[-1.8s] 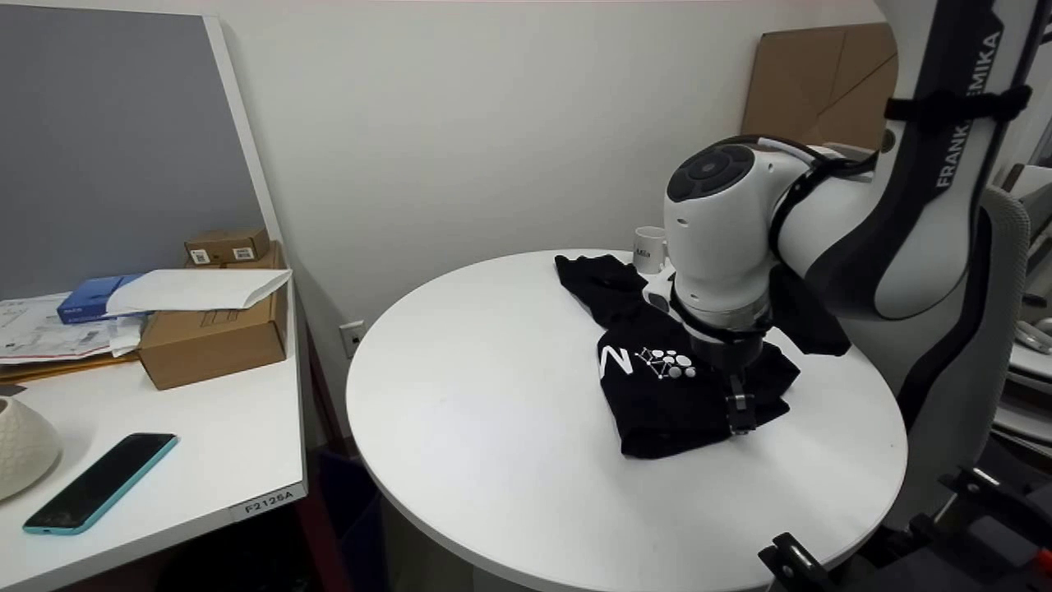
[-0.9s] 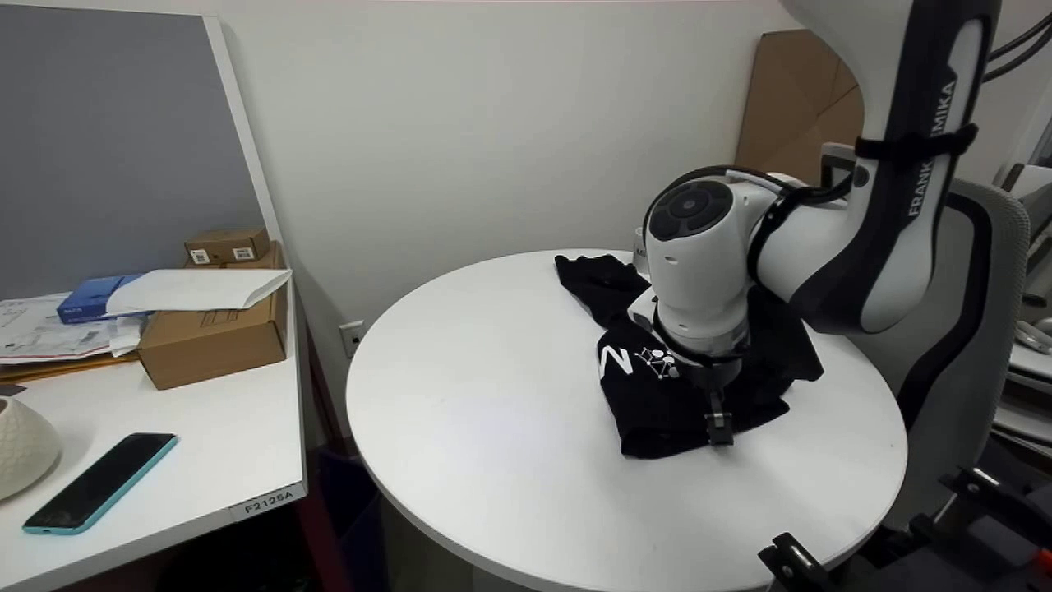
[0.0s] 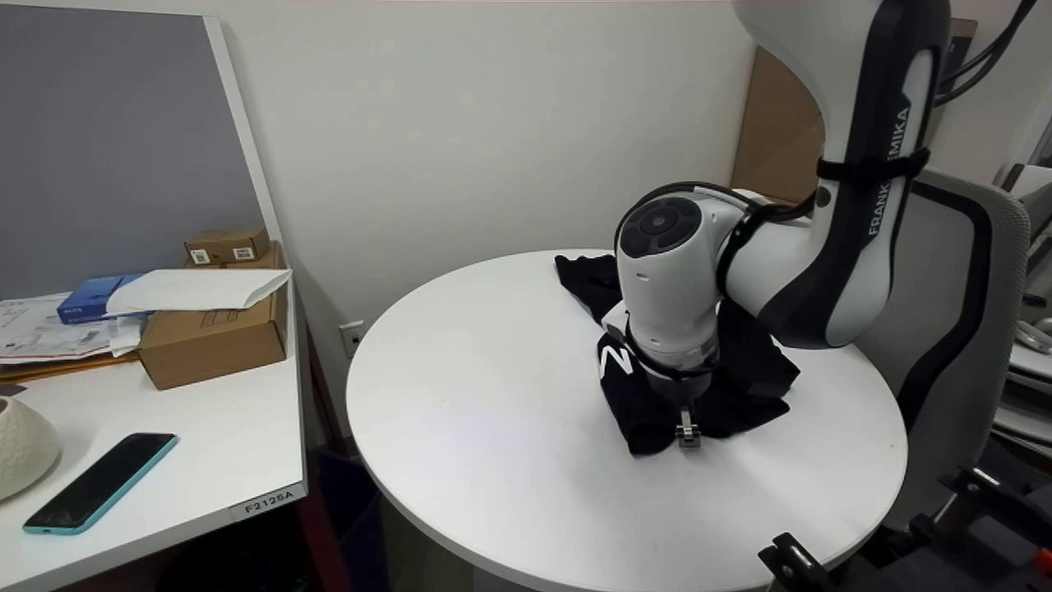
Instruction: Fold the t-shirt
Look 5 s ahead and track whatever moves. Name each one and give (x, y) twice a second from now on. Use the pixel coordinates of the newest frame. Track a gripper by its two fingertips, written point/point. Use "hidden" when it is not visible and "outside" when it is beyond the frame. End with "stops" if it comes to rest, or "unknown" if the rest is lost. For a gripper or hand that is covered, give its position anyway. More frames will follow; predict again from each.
black t-shirt: (682, 357) (679, 359) (649, 342) (583, 305) (524, 231) (500, 181) (484, 165) (473, 148) (479, 130) (506, 112) (563, 105)
gripper: (682, 418)/(685, 437) (677, 430)/(677, 432) (614, 346)/(613, 348) (552, 226)/(550, 227) (518, 85)/(515, 86) outside outside outside outside outside outside

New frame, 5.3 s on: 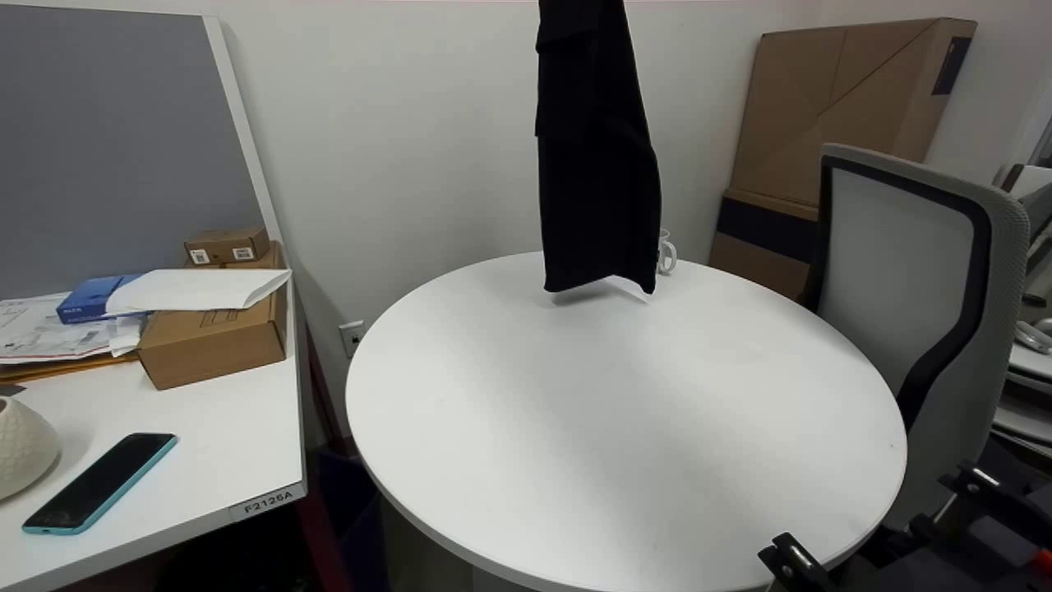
black t-shirt: (595, 109) (547, 169) (500, 229) (467, 226) (412, 200) (371, 180) (252, 161) (219, 167) (357, 224) (495, 280) (577, 299)
gripper: outside outside (479, 101)/(477, 101) (440, 92)/(438, 91) outside outside outside outside outside (581, 74)/(578, 74) (672, 104)/(670, 104)

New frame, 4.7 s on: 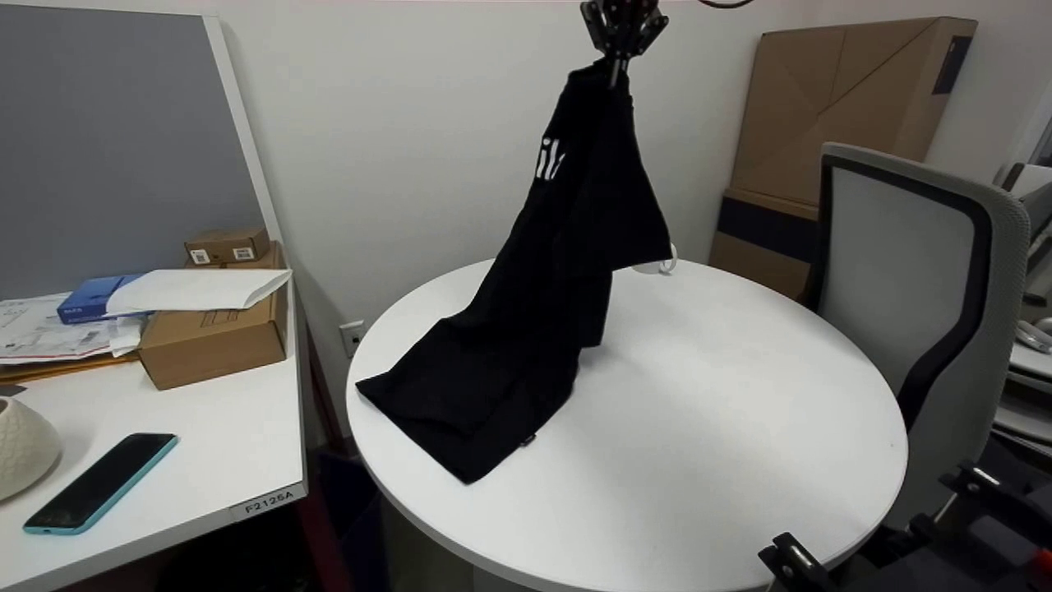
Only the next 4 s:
black t-shirt: (541, 299) (592, 300) (588, 307) (560, 320) (538, 339) (533, 367) stops
gripper: (615, 90)/(612, 90) (688, 109)/(686, 109) (665, 126)/(662, 126) (575, 151)/(572, 151) (518, 220)/(516, 220) (495, 272)/(472, 274) (500, 270)/(440, 270) (553, 220)/(495, 224) (663, 135)/(610, 143)

